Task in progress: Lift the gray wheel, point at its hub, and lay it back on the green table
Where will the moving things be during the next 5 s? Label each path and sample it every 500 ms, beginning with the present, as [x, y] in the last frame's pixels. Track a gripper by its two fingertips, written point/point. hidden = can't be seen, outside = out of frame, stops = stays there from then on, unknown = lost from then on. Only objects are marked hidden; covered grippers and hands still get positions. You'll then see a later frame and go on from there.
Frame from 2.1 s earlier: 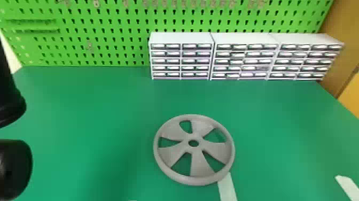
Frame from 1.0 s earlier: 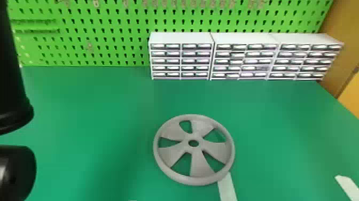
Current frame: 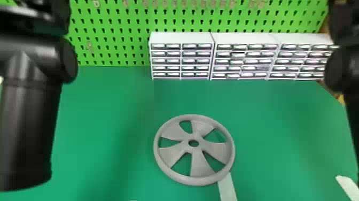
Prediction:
robot's left gripper: outside outside [65, 40]/[104, 40] [84, 69]/[118, 68] [94, 92]/[126, 92] [97, 94]/[129, 94] [94, 94]/[127, 93] [84, 96]/[117, 95] [75, 89]/[109, 86] stops
robot's right gripper: outside outside [272, 43]/[311, 44] [261, 76]/[296, 78] [261, 97]/[294, 100] [262, 101]/[295, 104] [259, 100]/[292, 102] [252, 101]/[285, 101] [255, 95]/[288, 96] [256, 94]/[289, 95] [259, 95]/[292, 96]

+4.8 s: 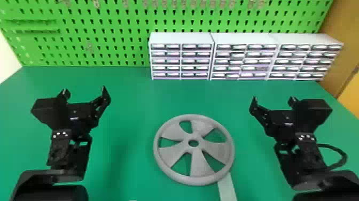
robot's left gripper: [71, 88]/[105, 86] [74, 87]/[107, 85] [78, 89]/[110, 87] [84, 91]/[115, 89] [85, 90]/[117, 88] [85, 89]/[116, 87] stops

